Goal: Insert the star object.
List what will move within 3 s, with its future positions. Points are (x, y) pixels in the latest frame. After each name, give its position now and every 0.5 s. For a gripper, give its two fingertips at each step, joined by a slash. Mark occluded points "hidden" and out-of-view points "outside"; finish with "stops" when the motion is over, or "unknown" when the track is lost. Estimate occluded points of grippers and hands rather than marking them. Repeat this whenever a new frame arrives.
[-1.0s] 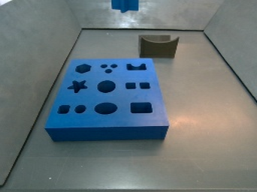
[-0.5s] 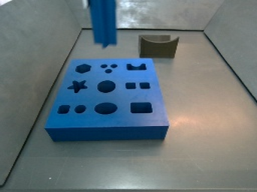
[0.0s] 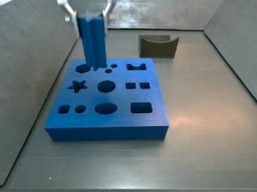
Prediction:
blue star peg: (93, 42) (93, 55) (84, 61) (76, 66) (72, 74) (75, 80) (80, 84)
robot gripper: (80, 38)/(106, 35) (80, 53)/(104, 52) (71, 59)/(96, 58) (63, 65)/(87, 64) (59, 73)/(84, 71) (63, 79)/(86, 76) (69, 83)/(91, 80)

